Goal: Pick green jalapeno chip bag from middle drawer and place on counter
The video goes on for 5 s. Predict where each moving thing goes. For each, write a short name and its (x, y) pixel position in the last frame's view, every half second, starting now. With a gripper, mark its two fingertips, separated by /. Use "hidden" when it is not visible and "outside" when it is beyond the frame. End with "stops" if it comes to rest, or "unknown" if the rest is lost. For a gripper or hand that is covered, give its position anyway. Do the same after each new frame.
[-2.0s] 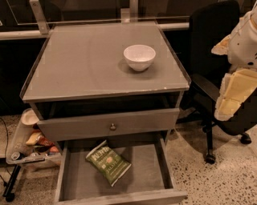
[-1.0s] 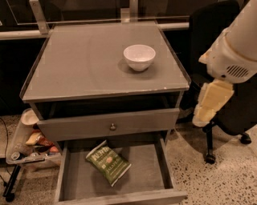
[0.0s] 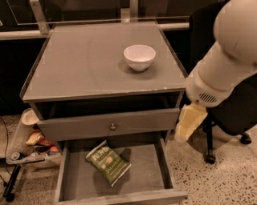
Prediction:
robot gripper with yellow fingers: (179, 140)/(186, 82) (172, 156)/(178, 101) (164, 172)/(171, 120) (154, 186)/(162, 136) (141, 196)/(151, 149) (130, 198)/(143, 154) (129, 198)/(143, 155) (121, 194)/(135, 155) (112, 190)/(128, 155) (106, 187)/(122, 155) (105, 182)/(121, 153)

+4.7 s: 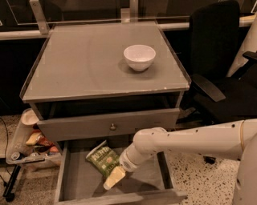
robot gripper with yellow fingers: (106, 187)/(122, 155) (105, 180)/(120, 151) (104, 177)/(119, 150) (103, 177)/(118, 151) (101, 177)/(116, 153) (100, 175)/(115, 151) (100, 174)/(115, 151) (98, 179)/(114, 156) (98, 179)/(114, 156) (103, 175)/(113, 159) (105, 170)/(113, 158)

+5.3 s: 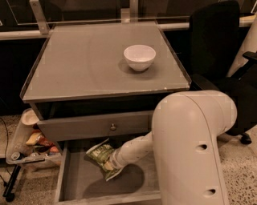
green jalapeno chip bag: (106, 159) (102, 156) (99, 155) (100, 157) (104, 165) (106, 161) (105, 160) (109, 150) (111, 141) (103, 130) (103, 117)
robot gripper with yellow fingers: (105, 167)/(113, 155) (101, 164)/(110, 153) (98, 162)/(108, 152) (99, 165)/(109, 154) (103, 176)/(113, 164) (105, 171)/(117, 159) (104, 169)/(116, 158) (108, 162)/(120, 149) (110, 153)/(122, 140) (102, 143)/(116, 129) (103, 130)/(117, 117)

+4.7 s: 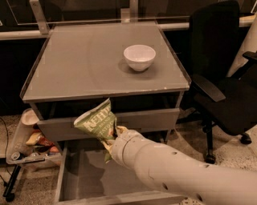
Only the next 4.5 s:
green jalapeno chip bag: (103, 129) (103, 110) (105, 86) (104, 71) (98, 62) (86, 54) (67, 44) (58, 51) (58, 58) (59, 62)
robot gripper with yellow fingers: (102, 143)/(116, 129) (103, 124)/(118, 110) (106, 101)/(121, 87) (105, 85)/(120, 72) (101, 74)/(113, 61) (90, 65)/(101, 53) (73, 54)/(83, 43) (64, 60)/(73, 49) (63, 66)/(72, 54) (63, 69)/(72, 57)

